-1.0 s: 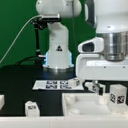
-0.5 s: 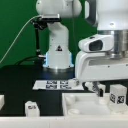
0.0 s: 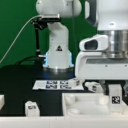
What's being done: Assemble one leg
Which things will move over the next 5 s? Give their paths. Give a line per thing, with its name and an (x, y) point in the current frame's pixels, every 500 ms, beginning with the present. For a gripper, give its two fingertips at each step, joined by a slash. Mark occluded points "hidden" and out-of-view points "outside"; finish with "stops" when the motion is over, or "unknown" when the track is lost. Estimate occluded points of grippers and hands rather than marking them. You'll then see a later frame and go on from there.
white table leg with tags: (116, 99) (117, 99) (117, 100) (117, 100) stops
gripper: (109, 95)/(121, 95) (113, 94)/(123, 97) (117, 95)/(123, 99) (109, 94)/outside (107, 96)/outside (106, 98)/outside (112, 98)/(123, 98) (112, 97)/(122, 99) (115, 97)/(120, 100) (106, 95)/outside (106, 97)/outside

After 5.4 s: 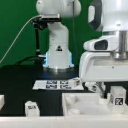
gripper: (107, 98)/outside (112, 98)/(124, 98) (112, 97)/(122, 99) (115, 96)/(119, 100) (112, 96)/(122, 101) (105, 96)/outside (102, 99)/outside (110, 99)/(121, 99) (110, 98)/(120, 100) (113, 97)/(116, 101) (115, 97)/(115, 100)

